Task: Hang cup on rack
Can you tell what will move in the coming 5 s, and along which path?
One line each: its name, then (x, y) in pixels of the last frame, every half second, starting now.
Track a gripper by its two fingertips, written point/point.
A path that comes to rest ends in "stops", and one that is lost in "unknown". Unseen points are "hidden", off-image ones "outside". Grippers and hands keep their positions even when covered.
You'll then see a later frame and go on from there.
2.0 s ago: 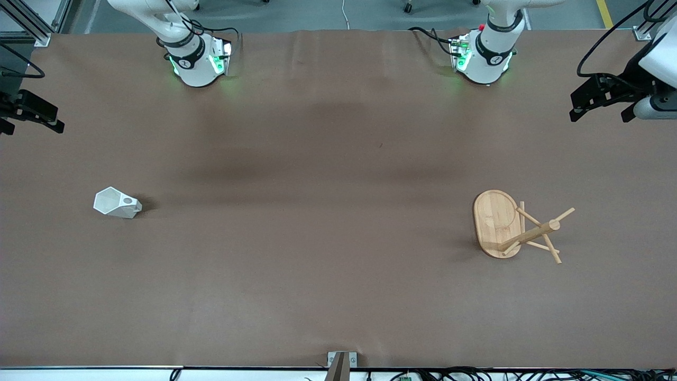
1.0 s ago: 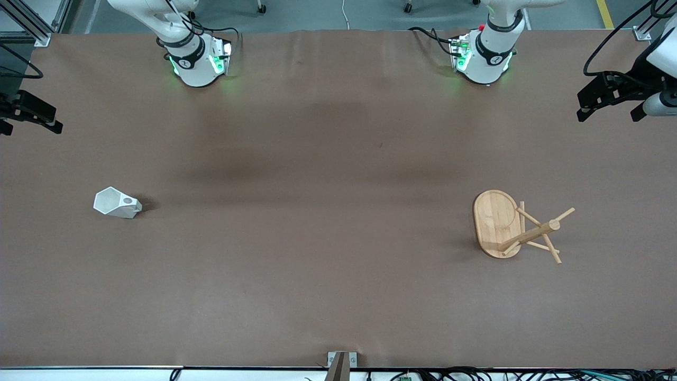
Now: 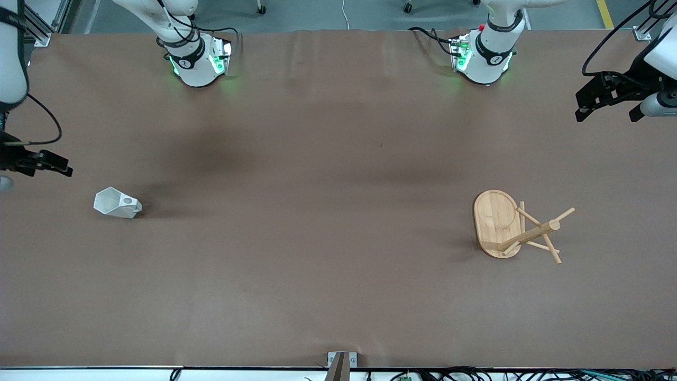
white faceted cup: (117, 202) (117, 202) (117, 202) (117, 202) (116, 203) (124, 203) (177, 191) (234, 172) (260, 145) (285, 119) (303, 100)
robot's left gripper: (579, 118)/(629, 118) (580, 118)/(629, 118) (577, 118)/(627, 118) (549, 124)/(598, 127) (519, 127)/(565, 133) (472, 122)/(514, 134) (417, 103)/(452, 126) (375, 72)/(400, 105) (327, 61)/(346, 96) (319, 85)/(336, 117) (316, 84)/(332, 116)
robot's right gripper: (35, 173)/(69, 173) (60, 188)/(89, 186) (75, 200)/(102, 197) (88, 202)/(109, 199) (99, 202)/(100, 202) (96, 205)/(98, 205) (162, 195)/(163, 195) (227, 180)/(228, 180) (283, 141)/(283, 140) (291, 116)/(291, 115) (295, 111)/(295, 110)

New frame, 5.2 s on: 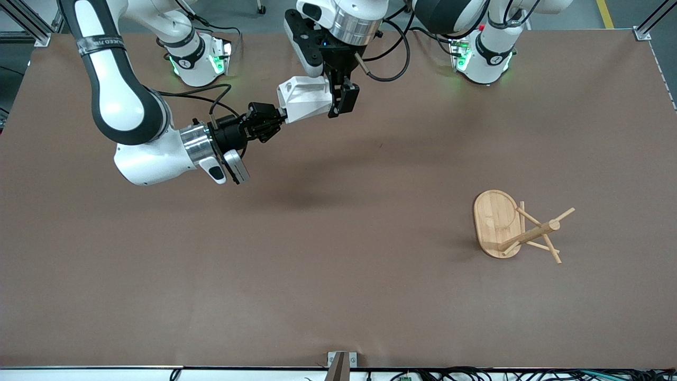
white faceted cup: (305, 98) (304, 97) (303, 95) (303, 95) (307, 99) (331, 117) (372, 148) (416, 181) (455, 209) (466, 213) (477, 216)
robot's left gripper: (315, 84)/(331, 116) (313, 85)/(329, 117) (310, 82)/(325, 114) (311, 80)/(324, 112) (314, 86)/(324, 111) (333, 99)/(352, 121) (371, 131)/(399, 141) (404, 169)/(431, 174) (450, 191)/(478, 199) (473, 201)/(499, 210) (475, 198)/(501, 209)
robot's right gripper: (297, 110)/(297, 109) (298, 109)/(298, 108) (299, 107)/(299, 106) (301, 106)/(300, 105) (301, 108)/(301, 106) (280, 129)/(277, 111) (188, 169)/(195, 154) (92, 179)/(119, 169) (31, 167)/(74, 161) (2, 149)/(49, 144) outside/(45, 131)

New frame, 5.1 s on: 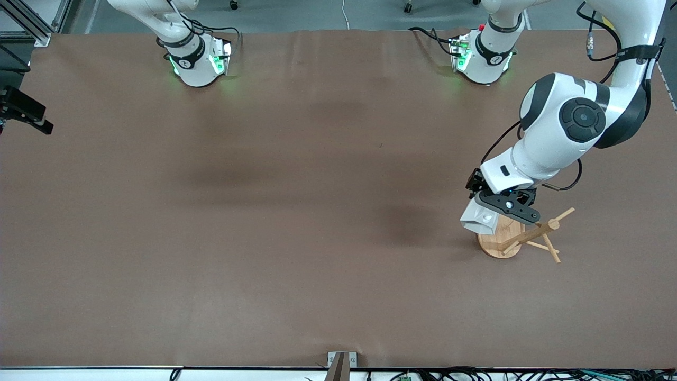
white faceted cup: (480, 217) (492, 208) (498, 209) (500, 212) (505, 216) (510, 219) (513, 223) (512, 226) (516, 231) stops
robot's left gripper: (474, 197)/(499, 208) (485, 187)/(511, 197) (493, 189)/(518, 201) (494, 194)/(518, 206) (502, 196)/(525, 209) (507, 199)/(530, 212) (507, 205)/(531, 218) (508, 205)/(534, 221) (509, 204)/(540, 223) (517, 195)/(551, 211) (544, 166)/(588, 178)
robot's right gripper: (1, 130)/(49, 130) (13, 124)/(58, 125) stops

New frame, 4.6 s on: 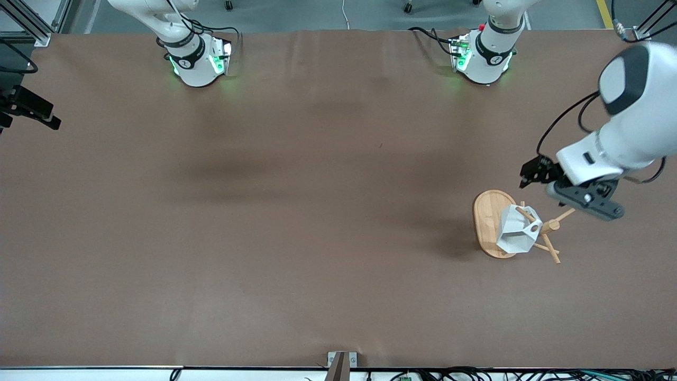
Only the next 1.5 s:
robot's left gripper: (523, 187)/(559, 203) (550, 163)/(594, 173) (561, 161)/(609, 171) (570, 137)/(622, 146)

